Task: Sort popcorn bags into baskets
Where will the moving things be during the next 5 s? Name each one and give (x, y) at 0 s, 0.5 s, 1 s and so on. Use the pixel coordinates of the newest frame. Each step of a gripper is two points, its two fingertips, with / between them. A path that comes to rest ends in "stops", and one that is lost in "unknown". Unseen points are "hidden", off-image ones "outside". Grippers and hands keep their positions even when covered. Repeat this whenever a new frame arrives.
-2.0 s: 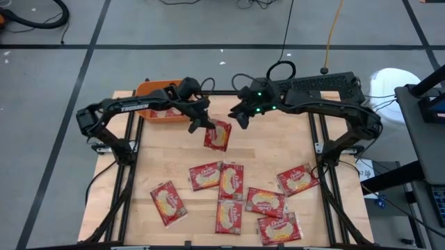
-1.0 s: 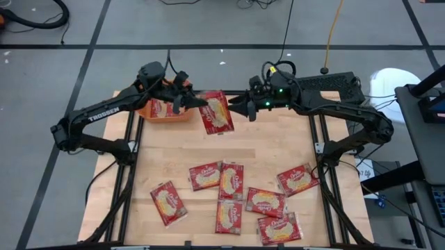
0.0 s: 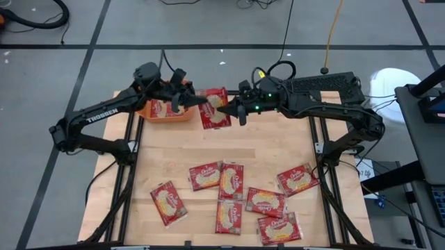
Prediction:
red popcorn bag: (213, 108) (214, 94) (214, 91) (214, 91) (204, 85) (188, 74) (173, 62) (168, 42) (160, 59) (159, 74) (160, 86)
robot's left gripper: (209, 98)/(207, 101) (195, 83)/(195, 89) (209, 88)/(208, 94) (210, 89)/(210, 91) (207, 85)/(207, 86) (185, 71)/(185, 71) (168, 66)/(168, 66) (164, 45)/(164, 44) (158, 55)/(159, 54) (152, 78)/(153, 79) (157, 85)/(159, 85)
robot's right gripper: (218, 107)/(218, 107) (219, 95)/(219, 95) (219, 92)/(219, 92) (219, 92)/(219, 92) (222, 87)/(222, 86) (232, 91)/(232, 89) (239, 95)/(239, 93) (242, 97)/(241, 95) (241, 96)/(241, 94) (240, 91)/(240, 90) (240, 90)/(240, 89)

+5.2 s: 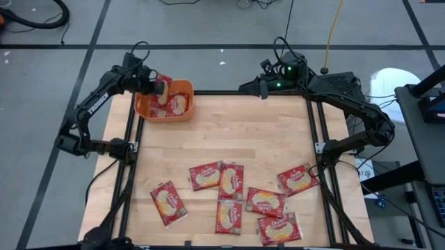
red popcorn bag: (161, 91) (163, 92) (163, 93) (160, 95) (160, 97) (161, 99) (161, 100) (163, 101) stops
robot's left gripper: (158, 90)/(160, 90) (163, 91)/(164, 90) (156, 94)/(158, 94) (159, 94)/(160, 94) (164, 97)/(165, 98) (159, 99)/(161, 99) (159, 100)/(161, 100) (157, 99)/(162, 100) (157, 101)/(162, 102) stops

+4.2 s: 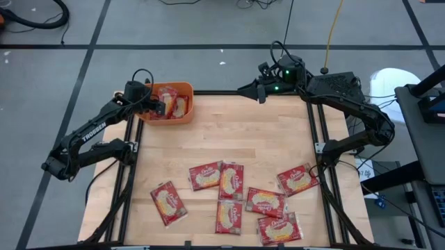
red popcorn bag: (165, 103) (165, 103) (165, 103) (164, 103) (163, 105) (162, 105) (160, 105) (159, 106) (158, 107) stops
robot's left gripper: (157, 101)/(162, 102) (157, 101)/(162, 103) (161, 103)/(166, 104) (179, 91)/(183, 93) (191, 91)/(195, 92) (189, 89)/(191, 89) (187, 92)/(190, 92) (179, 88)/(184, 88) (174, 100)/(175, 100) (169, 104)/(169, 104) (167, 103)/(167, 103)
robot's right gripper: (237, 92)/(238, 90) (237, 93)/(238, 91) (236, 92)/(238, 90) (236, 87)/(238, 85) (236, 85)/(238, 84) (234, 90)/(236, 89) (235, 93)/(237, 91) (234, 95)/(237, 93) (235, 94)/(237, 92) (234, 97)/(236, 94) (233, 100)/(235, 98)

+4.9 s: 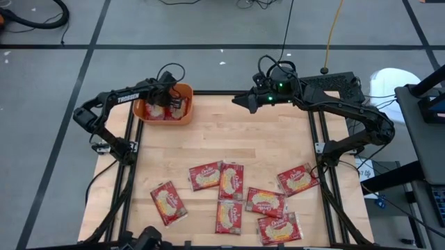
red popcorn bag: (155, 108) (156, 108) (156, 108) (157, 108) (163, 108) stops
robot's left gripper: (166, 102)/(166, 102) (167, 97)/(167, 97) (173, 104)/(173, 104) (178, 109)/(178, 109) (185, 108)/(185, 108) (188, 105)/(188, 105) (176, 103)/(176, 103) (175, 108)/(176, 108) (178, 112)/(179, 113) (181, 117)/(182, 118) (182, 119)/(182, 119)
robot's right gripper: (233, 100)/(235, 98) (233, 101)/(235, 98) (233, 103)/(236, 101) (233, 111)/(235, 108) (233, 111)/(235, 109) (233, 111)/(235, 109) (247, 126)/(250, 124) (287, 152)/(292, 147) (298, 169)/(302, 159) (284, 181)/(284, 172) (277, 182)/(276, 173)

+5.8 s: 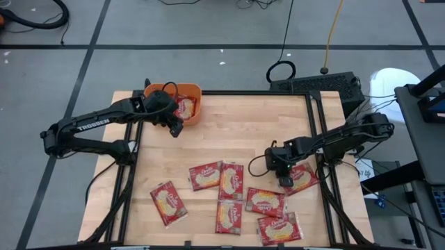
red popcorn bag: (298, 179) (288, 172) (280, 166) (280, 166) (280, 166) (277, 166) (273, 167) (261, 149) (260, 136) stops
robot's left gripper: (183, 121)/(183, 122) (183, 121)/(183, 122) (186, 118)/(186, 119) (185, 117)/(186, 117) (185, 116)/(186, 117) (185, 114)/(186, 115) (190, 109)/(190, 109) (210, 105)/(214, 110) (244, 119)/(247, 128) (250, 127)/(250, 136) (253, 132)/(254, 139)
robot's right gripper: (277, 179)/(277, 177) (258, 165)/(258, 165) (249, 145)/(249, 145) (278, 149)/(282, 146) (275, 149)/(280, 144) (280, 157)/(282, 155) (273, 150)/(273, 150) (263, 133)/(263, 133) (261, 129)/(261, 129) stops

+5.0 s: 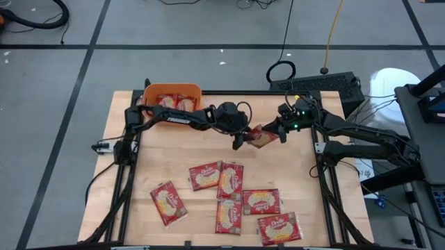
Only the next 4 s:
red popcorn bag: (261, 136) (258, 135) (253, 122) (236, 107) (211, 94) (176, 81) (182, 91) (186, 98) (187, 100)
robot's left gripper: (253, 132)/(254, 139) (254, 135)/(254, 136) (246, 121)/(246, 122) (228, 101)/(229, 102) (207, 86)/(207, 87) (174, 77)/(175, 77) (179, 87)/(179, 87) (183, 96)/(184, 96) (181, 99)/(183, 99)
robot's right gripper: (262, 128)/(262, 128) (261, 125)/(261, 125) (268, 106)/(270, 104) (269, 104)/(272, 101) (270, 102)/(273, 100) (270, 103)/(273, 101) stops

